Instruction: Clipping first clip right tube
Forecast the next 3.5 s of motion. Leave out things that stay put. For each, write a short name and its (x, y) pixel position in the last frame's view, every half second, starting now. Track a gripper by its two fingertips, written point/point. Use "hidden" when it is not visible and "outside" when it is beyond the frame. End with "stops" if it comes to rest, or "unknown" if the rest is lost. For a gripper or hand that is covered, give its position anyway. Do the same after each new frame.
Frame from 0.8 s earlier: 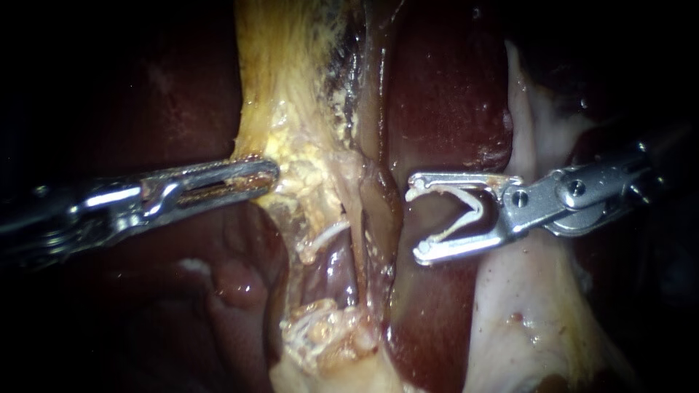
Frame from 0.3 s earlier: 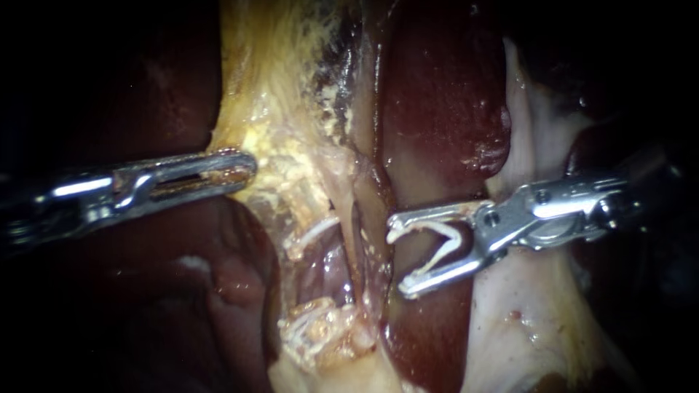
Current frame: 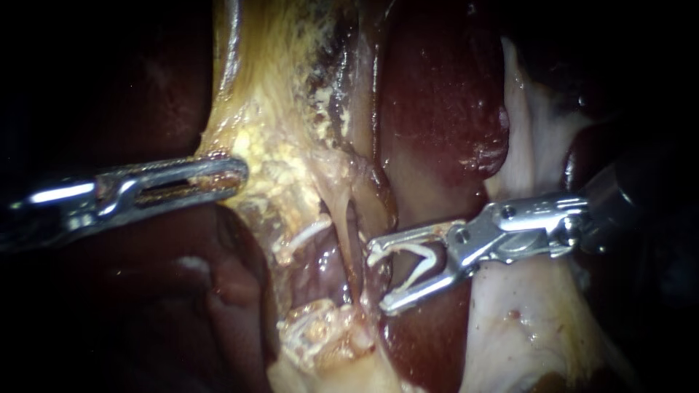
white surgical clip: (405, 270) (369, 275) (373, 274) (374, 269) (369, 263) (364, 272) (360, 297) (357, 323)
right gripper: (369, 247)/(383, 310) (336, 257)/(349, 317) (340, 259)/(354, 314) (341, 255)/(353, 308) (336, 249)/(347, 302) (332, 260)/(344, 310) (330, 287)/(341, 335) (328, 313)/(338, 360)

